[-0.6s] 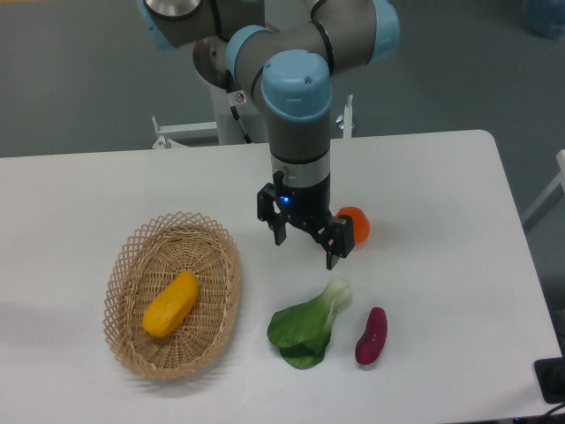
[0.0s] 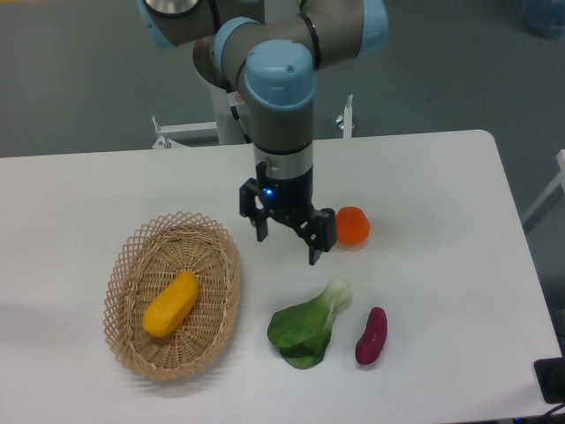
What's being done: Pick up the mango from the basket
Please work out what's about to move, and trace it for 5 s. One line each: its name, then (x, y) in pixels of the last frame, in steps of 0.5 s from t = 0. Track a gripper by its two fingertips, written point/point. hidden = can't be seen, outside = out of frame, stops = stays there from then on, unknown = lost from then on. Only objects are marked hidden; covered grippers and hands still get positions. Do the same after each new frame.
yellow mango: (170, 304) (170, 304) (170, 304) (170, 304) (170, 304) (170, 304) (185, 303) (207, 301) (242, 294) (320, 267) (378, 246)
gripper: (315, 259)/(267, 238) (263, 272)/(210, 257) (207, 298)/(159, 281) (187, 308)/(143, 289) (187, 315)/(145, 296) (186, 315)/(145, 296) (178, 313)/(157, 303) (187, 312)/(167, 303) (257, 297)/(235, 287) (339, 263)/(316, 252) (407, 248)/(383, 236)

